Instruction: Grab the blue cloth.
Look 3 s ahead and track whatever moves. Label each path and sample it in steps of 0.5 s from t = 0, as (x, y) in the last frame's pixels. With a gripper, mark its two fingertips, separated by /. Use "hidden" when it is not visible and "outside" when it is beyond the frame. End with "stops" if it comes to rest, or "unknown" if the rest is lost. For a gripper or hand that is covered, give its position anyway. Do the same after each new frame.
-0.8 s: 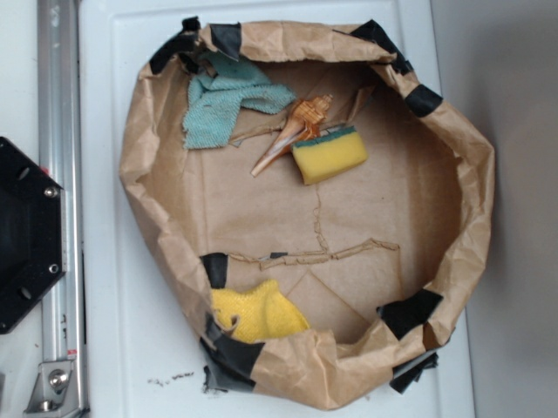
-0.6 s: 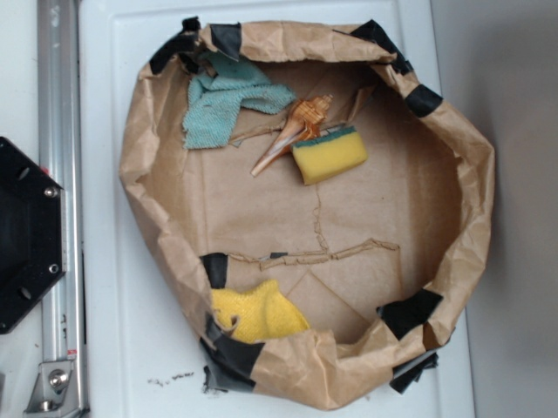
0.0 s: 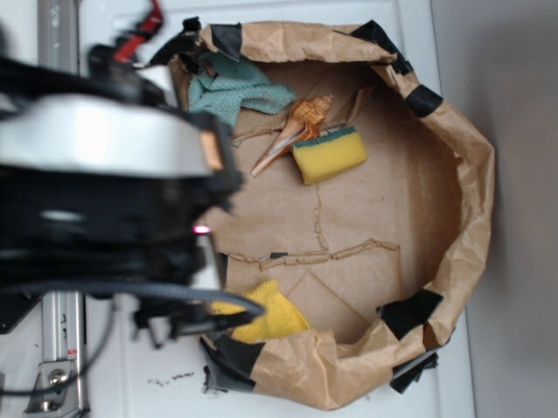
black robot gripper: (167, 80)/(209, 277) (214, 94)/(241, 253) (242, 88)/(260, 214) (240, 59)/(256, 165) (238, 70)/(242, 155) (239, 90)/(235, 132) (236, 108)/(233, 125)

